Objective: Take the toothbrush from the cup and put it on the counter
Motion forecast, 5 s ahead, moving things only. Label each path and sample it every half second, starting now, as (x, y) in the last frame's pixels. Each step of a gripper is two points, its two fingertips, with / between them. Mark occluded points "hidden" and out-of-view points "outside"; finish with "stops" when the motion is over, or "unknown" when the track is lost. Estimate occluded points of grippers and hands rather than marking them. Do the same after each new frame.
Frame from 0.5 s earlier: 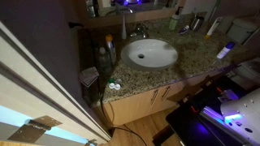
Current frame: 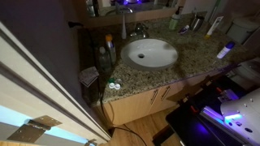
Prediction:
gripper: outside outside outside (258, 3)/outside (234, 6)/outside (223, 9)/(214, 3) (213, 13)/(207, 7) (208, 16)/(203, 11) (203, 16)/(199, 12) (198, 17)/(195, 13) (196, 16)/(195, 14)

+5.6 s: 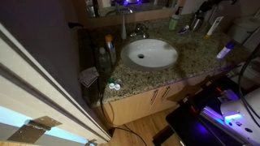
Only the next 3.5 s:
blue and white toothbrush: (196, 17) (198, 11) (203, 2) (210, 7) (211, 21) (208, 28) (200, 33) (194, 38)
gripper: (196, 15)/(196, 14) (202, 7)/(202, 7) outside outside (218, 18)/(217, 17) (214, 21)/(214, 21) (203, 30)/(202, 30) (198, 37)/(197, 37)

